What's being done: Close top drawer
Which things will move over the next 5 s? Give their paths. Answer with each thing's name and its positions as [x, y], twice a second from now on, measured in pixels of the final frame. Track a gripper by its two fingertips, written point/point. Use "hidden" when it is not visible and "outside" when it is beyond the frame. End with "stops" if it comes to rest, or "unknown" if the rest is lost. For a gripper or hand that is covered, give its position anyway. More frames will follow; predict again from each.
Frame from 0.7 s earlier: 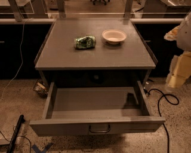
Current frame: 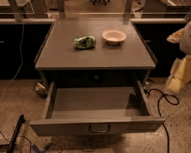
robot gripper with yellow padded fingers: [168, 39]/[171, 92] [157, 54]/[156, 103] [150, 70]/[147, 111] [145, 85]/[142, 113] [140, 101]/[140, 104] [137, 110]/[137, 113] [134, 119]/[134, 122] [131, 128]/[131, 131] [126, 134]/[127, 137] [123, 132]/[123, 135] [122, 129]/[121, 133]

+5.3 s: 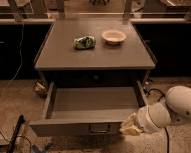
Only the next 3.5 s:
grey top drawer: [97, 110] [96, 104] [96, 98] [95, 95] [95, 93] [95, 93] [95, 90] [95, 87]
robot gripper with yellow padded fingers: [121, 125]/[120, 130] [121, 117]/[118, 131] [118, 112]/[117, 120] [114, 108]/[114, 111] [113, 105]/[113, 108] [115, 104]/[115, 107] [120, 93]/[117, 107] [125, 85]/[118, 109]

